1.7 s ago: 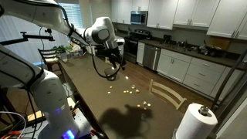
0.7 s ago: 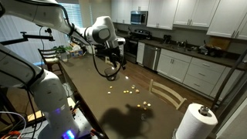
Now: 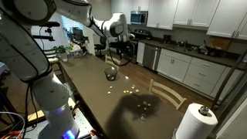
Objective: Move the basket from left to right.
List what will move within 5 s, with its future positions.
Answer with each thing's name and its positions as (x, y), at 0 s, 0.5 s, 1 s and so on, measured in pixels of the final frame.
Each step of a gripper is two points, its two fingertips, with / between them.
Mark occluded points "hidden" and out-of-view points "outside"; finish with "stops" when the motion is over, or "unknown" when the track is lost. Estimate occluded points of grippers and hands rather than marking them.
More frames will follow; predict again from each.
gripper: (130, 61)/(122, 59) (128, 61)/(120, 59) (127, 64)/(119, 62) (128, 64)/(120, 62) (128, 67)/(121, 65) (121, 72)/(115, 68) (120, 73)/(114, 70) (118, 76)/(113, 72) (118, 76)/(113, 72) (118, 78)/(114, 75) (117, 77)/(115, 76)

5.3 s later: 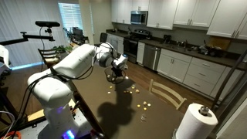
black mesh basket: (111, 75) (114, 75) (115, 73) (117, 73) (120, 75) (122, 79) (124, 84) (126, 89) (126, 92) (127, 94) (126, 95)
gripper: (117, 77)/(116, 77) (119, 78)/(119, 77) (120, 75)/(120, 75) (122, 74)/(122, 74) (125, 74)/(125, 74) (129, 78)/(128, 77) (130, 85)/(130, 85) (131, 90)/(130, 90) (132, 93)/(131, 93) (132, 95)/(132, 95) (133, 96)/(132, 96)

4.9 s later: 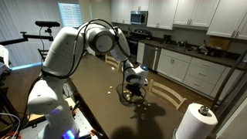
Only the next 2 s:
gripper: (133, 96)/(132, 96) (134, 97)/(131, 95) (136, 96)/(129, 91) (135, 95)/(128, 90) (134, 94)/(126, 89)

